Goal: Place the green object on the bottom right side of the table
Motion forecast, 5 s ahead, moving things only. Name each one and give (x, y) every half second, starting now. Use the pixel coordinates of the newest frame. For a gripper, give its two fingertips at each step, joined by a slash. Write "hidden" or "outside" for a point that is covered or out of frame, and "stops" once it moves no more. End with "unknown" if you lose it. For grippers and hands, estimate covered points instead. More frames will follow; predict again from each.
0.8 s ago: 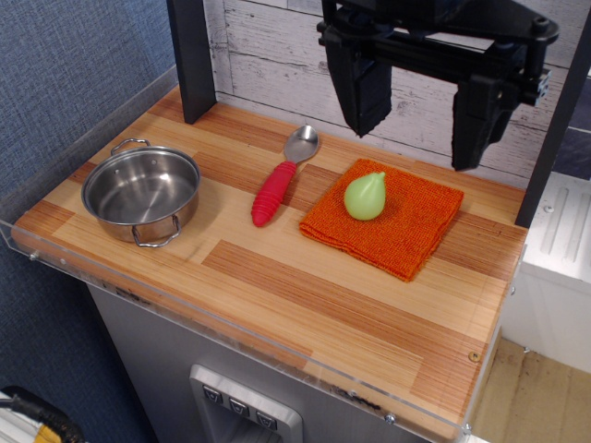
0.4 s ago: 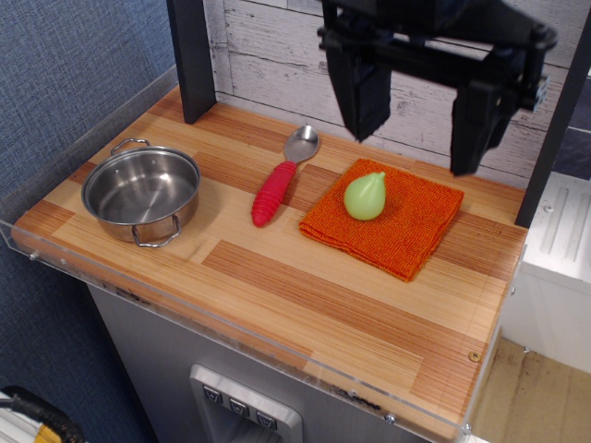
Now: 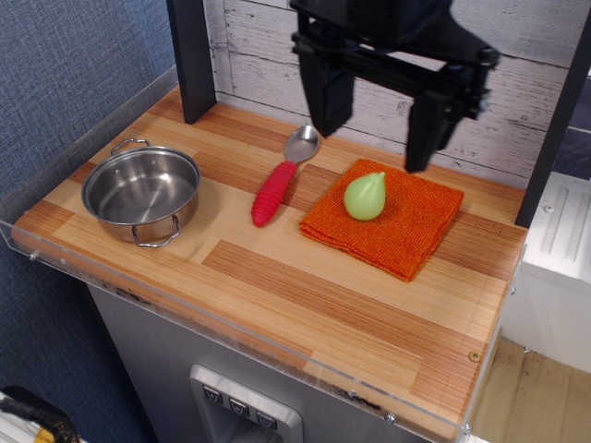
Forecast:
green toy pear: (366, 197) (366, 197) (366, 197) (366, 197) (366, 197) (365, 197) (364, 197) (362, 194) (355, 174) (339, 186) (329, 241)
black robot gripper: (328, 133)/(416, 170) (299, 144)/(367, 180) (304, 166)/(357, 202) (314, 173)/(362, 209) (326, 182)/(371, 217) (335, 186)/(378, 219) (340, 194)/(374, 220) (338, 191)/(373, 217) (328, 172)/(368, 198) (308, 188)/(359, 213) (295, 246)/(353, 268)

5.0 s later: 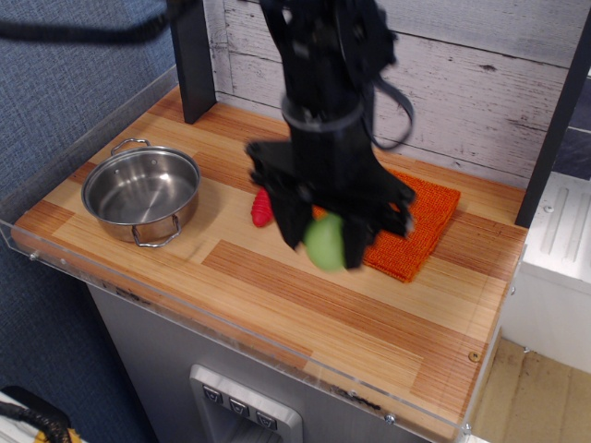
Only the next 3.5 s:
green toy pear: (329, 241) (361, 298) (389, 338) (413, 352) (426, 355) stops
black robot gripper: (295, 246)/(353, 268) (328, 301)/(383, 326) (358, 340)/(411, 368) (383, 353)/(435, 383) (382, 340)/(439, 371) (350, 304)/(416, 335) (318, 267)/(394, 299) (293, 238)/(376, 270)

